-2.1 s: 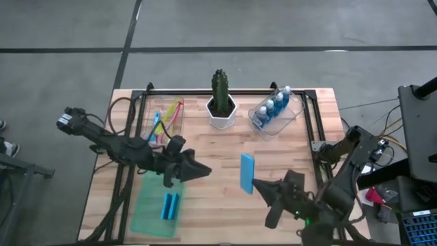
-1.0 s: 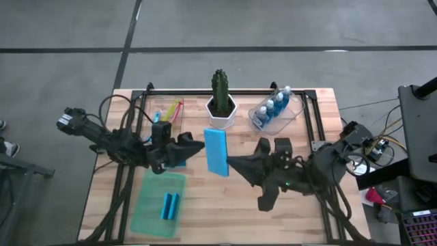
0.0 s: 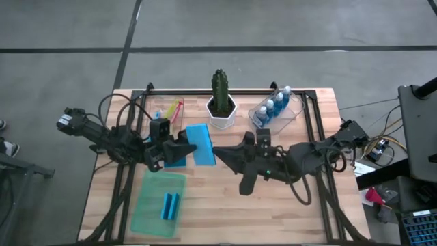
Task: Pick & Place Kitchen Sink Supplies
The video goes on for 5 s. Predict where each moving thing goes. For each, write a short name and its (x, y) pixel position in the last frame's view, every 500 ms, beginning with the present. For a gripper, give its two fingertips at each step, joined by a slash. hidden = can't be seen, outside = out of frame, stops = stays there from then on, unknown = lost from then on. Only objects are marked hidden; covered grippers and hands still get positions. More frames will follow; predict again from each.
blue sponge: (201, 144) (200, 144) (202, 155) (196, 190) (173, 200) (167, 202) (166, 203) (164, 203) (163, 204) stops
robot's left gripper: (203, 141)/(196, 145) (202, 142)/(198, 144) (202, 150)/(200, 152) (201, 192)/(200, 193) (172, 196)/(174, 197) (149, 198)/(151, 199) (148, 202)/(149, 203) (153, 204)/(155, 205) (156, 205)/(158, 205) (157, 205)/(159, 205) (156, 207)/(161, 208)
robot's right gripper: (214, 149)/(214, 149) (215, 143)/(215, 143) (215, 148)/(215, 148) (229, 142)/(231, 138) (224, 143)/(225, 139) (224, 135)/(225, 132) (224, 131)/(225, 129) stops

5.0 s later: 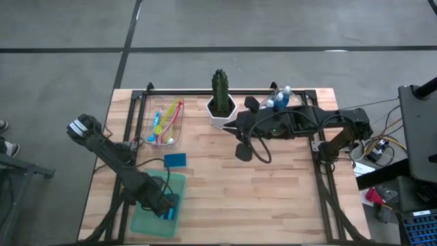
robot's left gripper: (156, 207)/(161, 208) (155, 209)/(161, 209) (155, 200)/(160, 200) (174, 165)/(178, 165) (190, 151)/(193, 152) (191, 156)/(196, 161) (183, 155)/(185, 162) (183, 159)/(185, 166) (186, 159)/(188, 165) (182, 160)/(184, 167) (184, 162)/(186, 170)
robot's right gripper: (224, 129)/(224, 126) (224, 130)/(224, 128) (226, 134)/(226, 132) (227, 146)/(227, 145) (227, 146)/(227, 145) (227, 143)/(227, 142) (227, 129)/(227, 128) stops

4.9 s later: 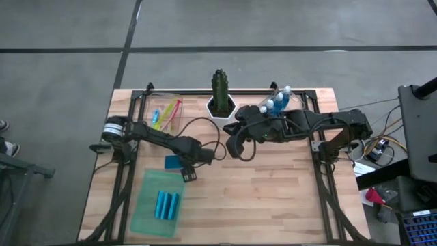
blue sponge: (175, 162) (175, 162) (183, 163) (199, 159) (194, 155) (189, 153) (191, 153) (195, 151) (197, 150) (196, 141) (195, 131)
robot's left gripper: (184, 162)/(186, 170) (184, 165)/(185, 168) (192, 166)/(192, 166) (206, 160)/(206, 160) (198, 148)/(198, 148) (184, 147)/(184, 148) (182, 146)/(182, 146) (186, 142)/(186, 142) (189, 136)/(189, 137) (179, 127)/(174, 134) (185, 125)/(181, 134)
robot's right gripper: (223, 129)/(224, 128) (223, 129)/(224, 128) (222, 128)/(223, 127) (225, 131)/(226, 130) (228, 129)/(229, 128) (212, 147)/(213, 140) (201, 150)/(199, 137) (202, 152)/(199, 143) (201, 150)/(201, 149) (202, 149)/(202, 149) (199, 128)/(199, 128)

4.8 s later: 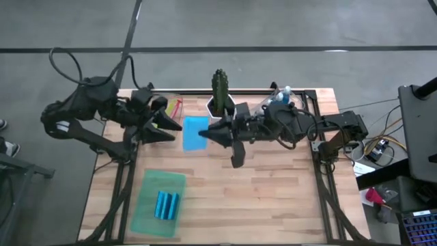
blue sponge: (195, 133) (195, 129) (195, 124) (192, 124) (178, 133) (156, 154) (150, 178) (150, 196) (154, 202) stops
robot's left gripper: (180, 128)/(174, 137) (188, 123)/(185, 131) (190, 119)/(188, 126) (196, 124)/(195, 127) (180, 135)/(180, 136) (153, 153)/(153, 153) (145, 181)/(146, 181) (145, 198)/(146, 198) (146, 204)/(147, 204) (146, 206)/(147, 206) (145, 207)/(148, 208)
robot's right gripper: (200, 134)/(200, 133) (199, 124)/(199, 124) (199, 123)/(199, 123) (199, 122)/(199, 122) (201, 134)/(201, 128) (212, 126)/(213, 122) (221, 124)/(221, 121) stops

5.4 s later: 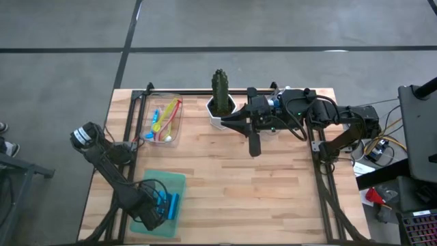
robot's left gripper: (145, 207)/(149, 208) (145, 209)/(149, 210) (141, 212)/(146, 213) (141, 212)/(146, 213) (143, 204)/(148, 205) (166, 181)/(170, 183) (166, 153)/(166, 153) (166, 151)/(166, 151) (164, 148)/(164, 148) (168, 156)/(168, 156) (173, 154)/(173, 154)
robot's right gripper: (221, 123)/(222, 120) (221, 123)/(222, 120) (221, 123)/(222, 120) (221, 123)/(222, 120) (221, 122)/(221, 120) (222, 123)/(222, 121) (225, 134)/(225, 134) (215, 150)/(215, 150) (217, 157)/(217, 157) (222, 161)/(222, 161) (239, 157)/(239, 157)

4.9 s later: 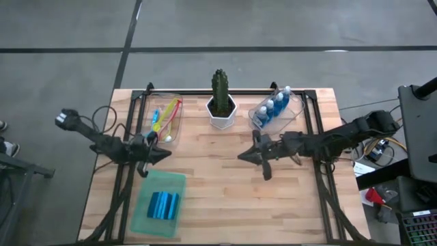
robot's left gripper: (172, 156)/(172, 156) (176, 149)/(176, 149) (169, 144)/(169, 144) (167, 142)/(167, 142) (168, 138)/(168, 138) (171, 142)/(171, 142) stops
robot's right gripper: (236, 159)/(236, 159) (252, 157)/(252, 157) (267, 153)/(267, 153) (272, 151)/(272, 151) (276, 149)/(276, 148) stops

